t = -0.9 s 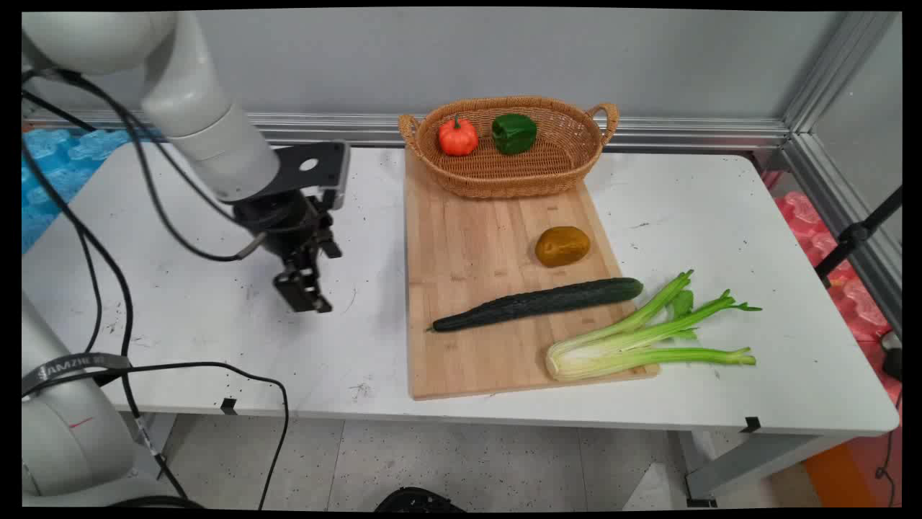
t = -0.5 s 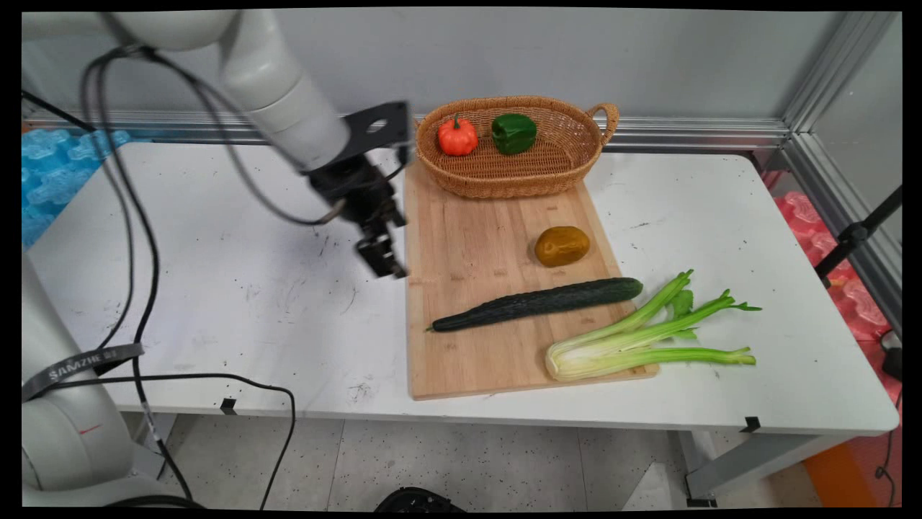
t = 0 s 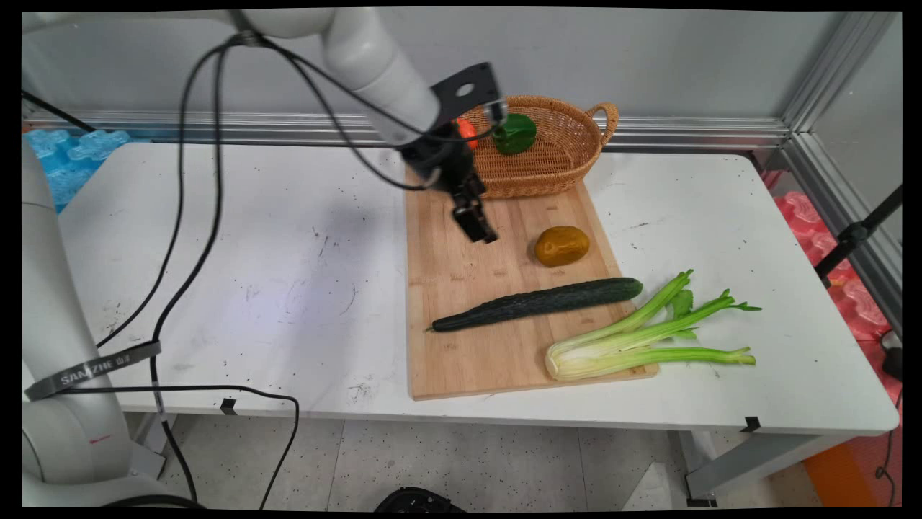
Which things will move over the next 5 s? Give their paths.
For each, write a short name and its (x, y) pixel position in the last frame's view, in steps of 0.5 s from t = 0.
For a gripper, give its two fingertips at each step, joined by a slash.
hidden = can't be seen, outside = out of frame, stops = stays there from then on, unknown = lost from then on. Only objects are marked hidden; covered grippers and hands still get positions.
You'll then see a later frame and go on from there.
brown potato: (562, 245) (562, 245) (562, 245) (562, 245) (566, 245) (575, 224) (582, 172) (578, 135) (568, 123) (561, 128) (556, 137)
robot gripper: (487, 239)/(477, 193) (538, 237)/(523, 193) (558, 249)/(544, 208) (569, 259)/(555, 222) (574, 260)/(561, 229) (584, 239)/(571, 210) (590, 187)/(577, 159) (584, 148)/(573, 122) (573, 136)/(564, 111) (567, 141)/(558, 116) (562, 151)/(553, 126)

